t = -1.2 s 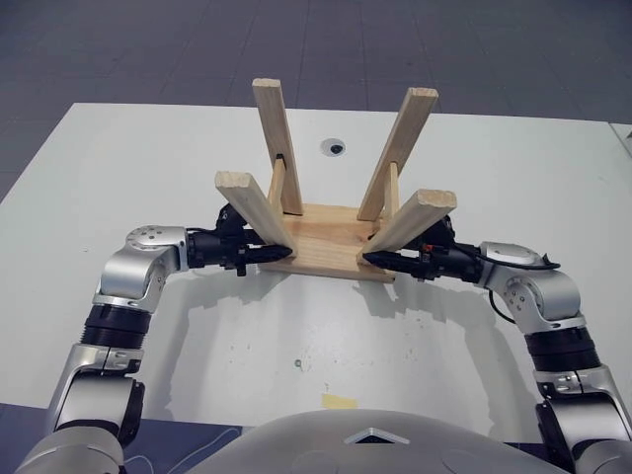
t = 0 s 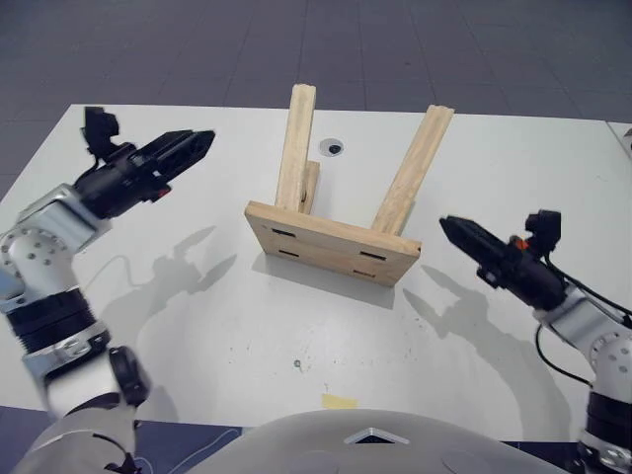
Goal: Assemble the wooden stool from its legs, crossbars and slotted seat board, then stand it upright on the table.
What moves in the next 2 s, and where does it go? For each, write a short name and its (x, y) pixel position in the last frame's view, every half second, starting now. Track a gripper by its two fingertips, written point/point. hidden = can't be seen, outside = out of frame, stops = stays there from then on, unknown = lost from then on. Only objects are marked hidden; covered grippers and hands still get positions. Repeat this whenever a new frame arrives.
wooden stool: (345, 202) (345, 203) (345, 207) (351, 175) (357, 128)
left gripper: (214, 132)/(196, 132) (256, 234)/(240, 204) (280, 250)/(273, 229) (276, 176)/(272, 173) (272, 75)/(267, 87)
right gripper: (439, 219)/(447, 217) (395, 283)/(416, 252) (377, 279)/(391, 256) (392, 221)/(398, 217) (411, 148)/(412, 158)

